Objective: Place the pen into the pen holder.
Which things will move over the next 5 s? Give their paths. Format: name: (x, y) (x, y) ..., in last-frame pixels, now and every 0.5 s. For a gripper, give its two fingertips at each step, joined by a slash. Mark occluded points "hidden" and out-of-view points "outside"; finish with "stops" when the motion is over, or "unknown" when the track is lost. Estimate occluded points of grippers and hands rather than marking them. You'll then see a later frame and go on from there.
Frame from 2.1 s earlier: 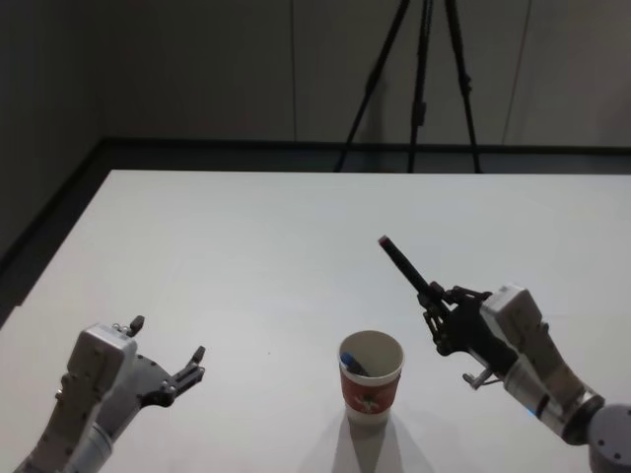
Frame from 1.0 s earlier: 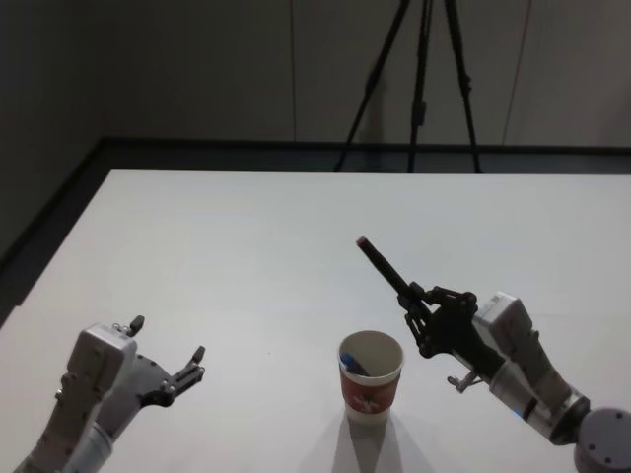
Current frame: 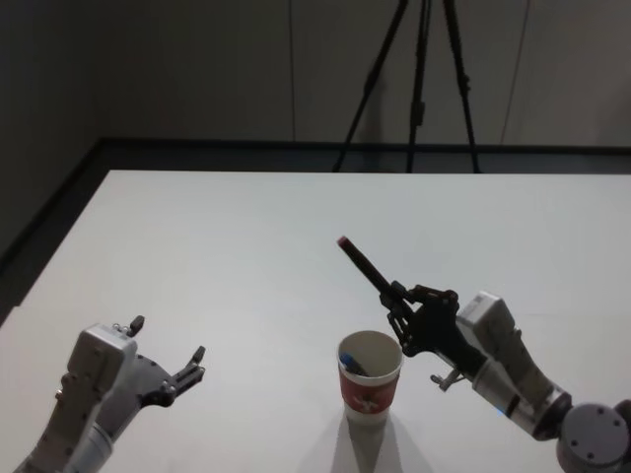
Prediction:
black pen with pink end: (376, 277) (365, 280) (356, 282) (349, 282) (345, 285) (346, 288) (346, 289) (345, 326) (346, 341) (348, 349) (349, 354)
right gripper: (383, 295)/(394, 283) (372, 298)/(384, 285) (362, 299)/(374, 286) (355, 299)/(367, 286) (352, 300)/(364, 288) (353, 303)/(365, 291) (352, 303)/(364, 291) (349, 307)/(365, 288) (347, 311)/(372, 282) (345, 316)/(381, 277) (359, 314)/(404, 271)

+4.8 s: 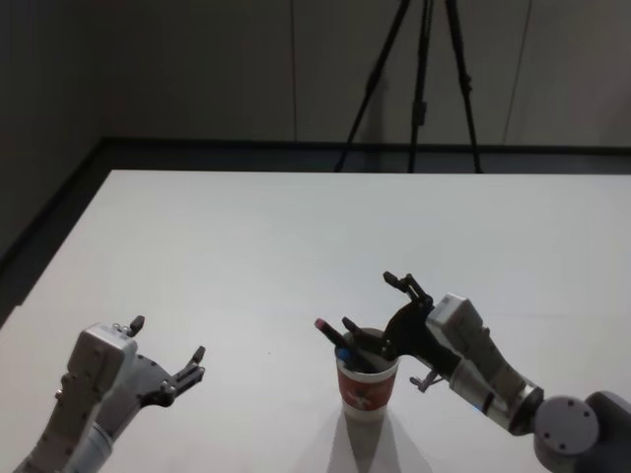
right gripper: (344, 319)/(386, 274) (383, 306)/(430, 265) (421, 293)/(473, 257) (459, 280)/(517, 248) (481, 287)/(542, 258) (495, 291)/(557, 262) (507, 305)/(569, 274) (518, 324)/(579, 292) (529, 344)/(590, 310) stops

